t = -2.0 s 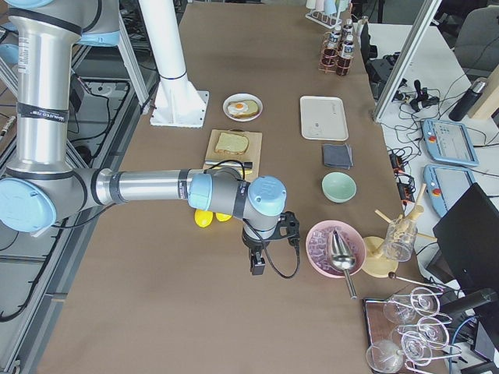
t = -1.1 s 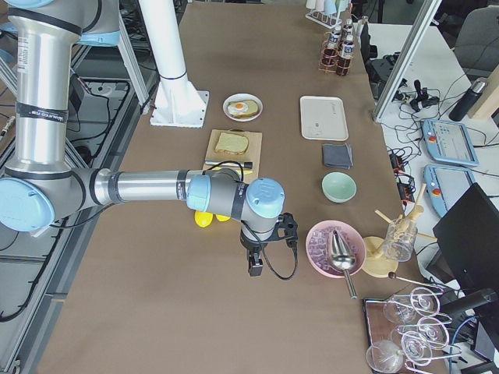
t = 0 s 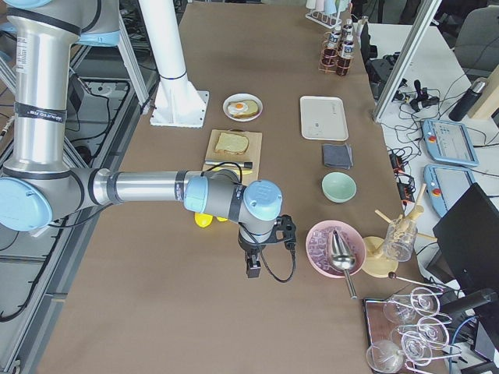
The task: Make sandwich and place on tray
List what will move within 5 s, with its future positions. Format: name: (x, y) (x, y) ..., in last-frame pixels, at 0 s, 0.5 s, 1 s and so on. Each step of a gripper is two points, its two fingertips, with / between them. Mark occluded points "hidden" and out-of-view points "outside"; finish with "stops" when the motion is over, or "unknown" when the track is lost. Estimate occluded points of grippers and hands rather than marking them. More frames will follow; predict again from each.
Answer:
robot's left gripper: outside outside outside outside outside outside outside outside outside outside outside/(287, 0)
robot's right gripper: (247, 243)/(250, 271) (247, 242)/(251, 270) (247, 242)/(251, 270) (247, 241)/(251, 270) (247, 242)/(251, 270) (247, 242)/(251, 271) (247, 243)/(250, 271) (247, 242)/(250, 271) (250, 238)/(254, 266) (259, 228)/(266, 254) (281, 202)/(291, 227)

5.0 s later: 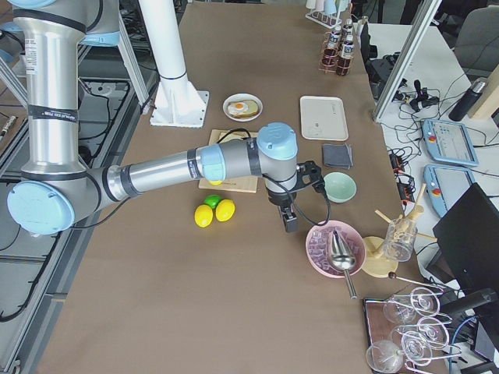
robot's left gripper: outside (290, 8)/(285, 10) (293, 13)/(291, 15) (290, 26)/(289, 30) (285, 37)/(286, 41) (282, 44)/(282, 48) stops
robot's right gripper: (278, 205)/(288, 230) (291, 171)/(298, 194) (290, 157)/(297, 179) (290, 133)/(292, 154) (277, 119)/(276, 139) (249, 123)/(248, 142) (234, 127)/(234, 145) (232, 136)/(232, 154) (230, 138)/(230, 155) (229, 143)/(229, 153) (229, 144)/(228, 154)

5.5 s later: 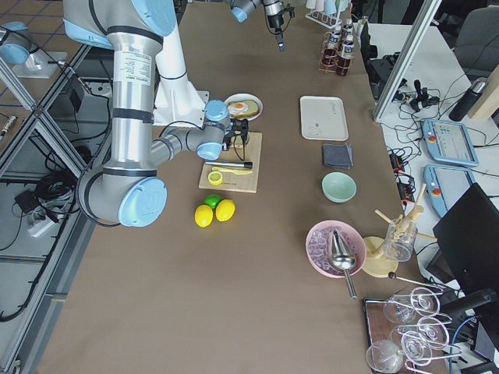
plain bread slice: (231, 142) (226, 127) hidden (231, 112) (233, 111) (239, 109) (240, 108) (241, 108) stops
robot's right gripper: (229, 144)/(229, 145) (229, 126)/(229, 126) (233, 110)/(233, 111) (230, 104)/(230, 104) (232, 104)/(232, 105) (238, 106)/(238, 106) (239, 109)/(239, 109) (240, 109)/(240, 110) (239, 108)/(239, 108) (238, 102)/(239, 109) (243, 97)/(244, 114)

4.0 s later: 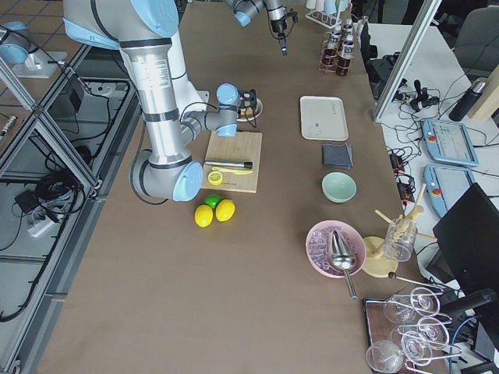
plain bread slice: (242, 108) (242, 106) (242, 104) (242, 104) (242, 104) (242, 104) (242, 104) (242, 104) (242, 104) (245, 102) (255, 97)
round white plate: (242, 108) (242, 108) (242, 108) (242, 108) (242, 108) (242, 108) (242, 108) (242, 108) (242, 108) (246, 106) (256, 101)
bread slice with fried egg: (242, 108) (242, 108) (242, 108) (242, 108) (242, 108) (242, 108) (242, 108) (242, 108) (242, 108) (246, 107) (256, 102)
robot's left gripper: (283, 51)/(284, 56) (283, 51)/(284, 56) (284, 51)/(284, 56) (279, 59)/(281, 63) (267, 72)/(268, 76) (251, 84)/(252, 88) (242, 92)/(242, 94) (241, 95)/(241, 98) (241, 98)/(241, 99) (242, 98)/(242, 98) (248, 93)/(248, 93)
robot's right gripper: (239, 108)/(239, 108) (238, 102)/(239, 109) (244, 97)/(245, 114) (264, 101)/(263, 120) (285, 119)/(283, 138) (291, 142)/(292, 162) (292, 149)/(293, 169) (292, 150)/(293, 170) (292, 151)/(293, 171) stops

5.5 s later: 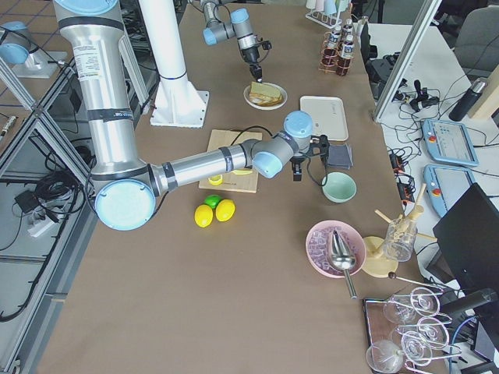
plain bread slice: (265, 91) (288, 98) (300, 103) (312, 107) (324, 112) stops
round white plate: (265, 96) (288, 102) (300, 107) (312, 112) (324, 116) stops
bread slice with fried egg: (266, 97) (288, 103) (301, 108) (313, 112) (324, 117) stops
robot's left gripper: (259, 88)/(260, 88) (277, 93)/(277, 93) (297, 99)/(297, 99) (308, 103)/(309, 103) (310, 107)/(311, 107) (308, 102)/(317, 104) (313, 89)/(323, 92) (313, 66)/(317, 70) (312, 53)/(316, 57) (300, 41)/(303, 45) (288, 21)/(287, 23)
robot's right gripper: (295, 156)/(296, 177) (296, 158)/(297, 179) (296, 159)/(297, 180) (297, 158)/(298, 180) (297, 158)/(298, 180) (298, 159)/(298, 181) (298, 159)/(299, 181) (304, 163)/(305, 186) (309, 165)/(311, 188) (305, 171)/(306, 194) (298, 186)/(302, 209)

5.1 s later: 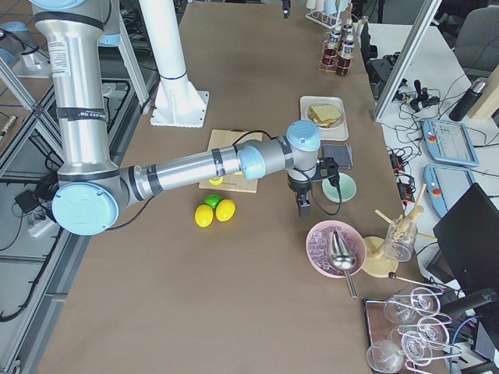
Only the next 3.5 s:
robot's left gripper: (286, 18)/(285, 20) (285, 6)/(280, 10) outside outside stops
robot's right gripper: (297, 190)/(302, 213) (281, 215)/(290, 237) (270, 218)/(277, 241) (268, 225)/(274, 249) (266, 232)/(271, 257) stops

